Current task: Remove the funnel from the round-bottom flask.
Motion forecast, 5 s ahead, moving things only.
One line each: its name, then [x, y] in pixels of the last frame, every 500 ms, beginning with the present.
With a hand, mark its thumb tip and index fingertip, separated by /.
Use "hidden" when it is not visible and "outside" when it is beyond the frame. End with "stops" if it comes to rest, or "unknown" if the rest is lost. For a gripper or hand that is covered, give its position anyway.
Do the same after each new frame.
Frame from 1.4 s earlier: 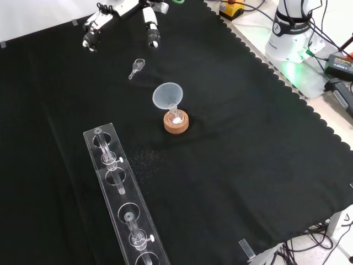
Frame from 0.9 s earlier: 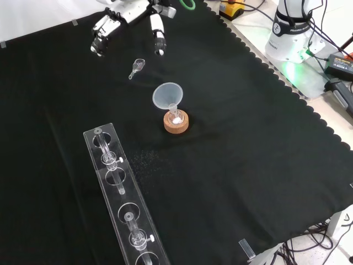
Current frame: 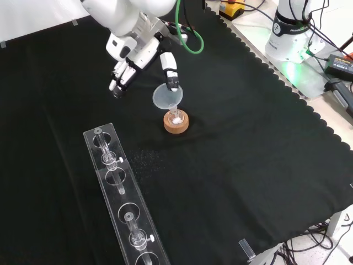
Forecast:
translucent plastic funnel: [168, 98] [168, 98] [164, 103] [159, 109] [150, 123] stops
white five-fingered robot hand: [173, 89]/[117, 96] [196, 94]/[142, 99] [198, 105]/[144, 110] [196, 111]/[143, 114] [190, 109]/[135, 108] [180, 111]/[127, 111] [165, 108]/[119, 108] [151, 104]/[110, 105] [156, 112]/[116, 115] [160, 120]/[123, 124] [164, 125]/[128, 129]

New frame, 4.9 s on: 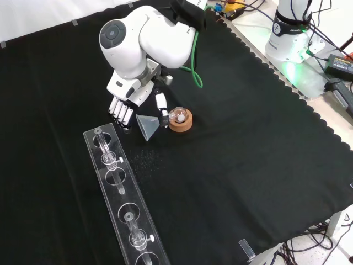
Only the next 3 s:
translucent plastic funnel: [150, 125] [148, 116] [146, 107] [146, 92] [145, 79] [140, 52] [138, 34]
white five-fingered robot hand: [164, 126]/[127, 131] [161, 123]/[132, 121] [157, 120]/[137, 112] [159, 107]/[144, 98] [158, 96]/[143, 85] [153, 71]/[139, 52] [149, 54]/[136, 30]

